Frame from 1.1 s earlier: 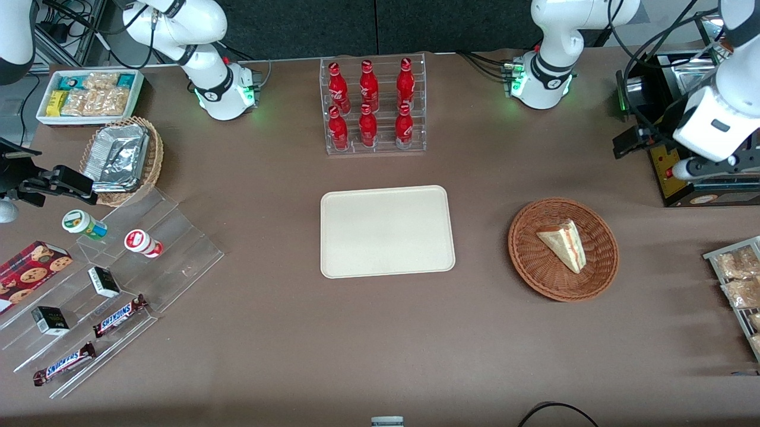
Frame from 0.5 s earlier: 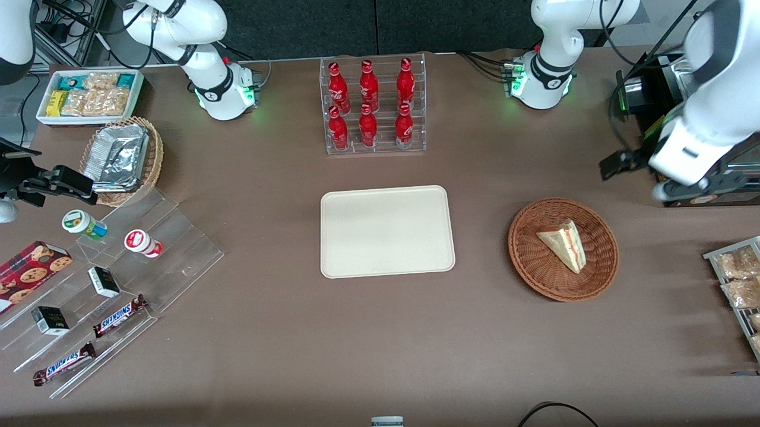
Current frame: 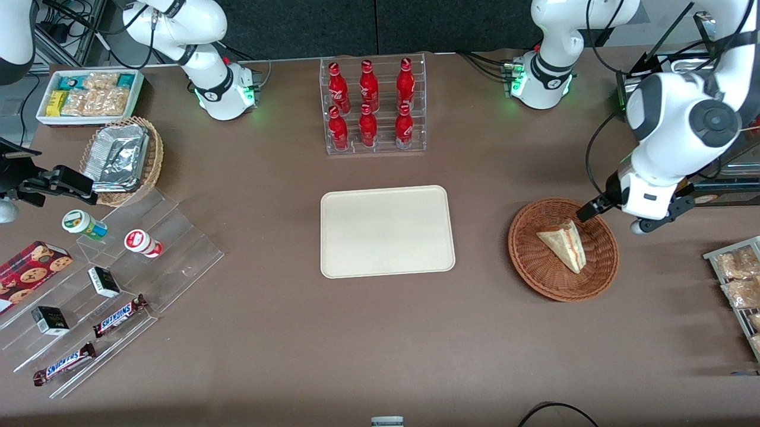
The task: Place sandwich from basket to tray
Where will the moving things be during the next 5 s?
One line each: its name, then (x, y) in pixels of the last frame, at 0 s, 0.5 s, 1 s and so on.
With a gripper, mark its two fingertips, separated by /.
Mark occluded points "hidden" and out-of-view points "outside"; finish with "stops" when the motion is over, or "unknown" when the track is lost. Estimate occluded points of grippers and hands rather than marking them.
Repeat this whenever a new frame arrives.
triangular sandwich: (565, 243) (565, 245) (565, 247) (562, 248) (553, 252) (475, 247) (431, 243) (410, 239) (388, 235) stops
gripper: (582, 219)/(612, 202) (568, 238)/(591, 219) (555, 244)/(576, 227) (556, 240)/(564, 234) (549, 241)/(554, 238) (474, 230)/(480, 228) (410, 229)/(415, 228) (386, 225)/(391, 225) (381, 223)/(392, 222) (371, 224)/(402, 221) (386, 231)/(418, 233)

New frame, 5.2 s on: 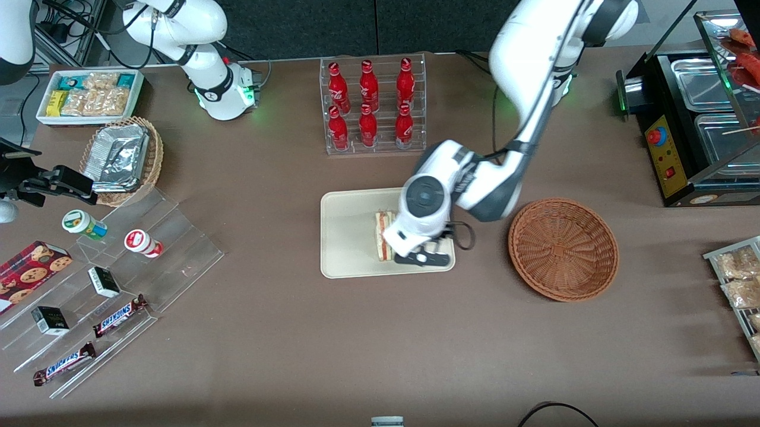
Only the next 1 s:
gripper: (407, 236)/(441, 237) (469, 258)/(506, 255) (522, 252)/(561, 250)

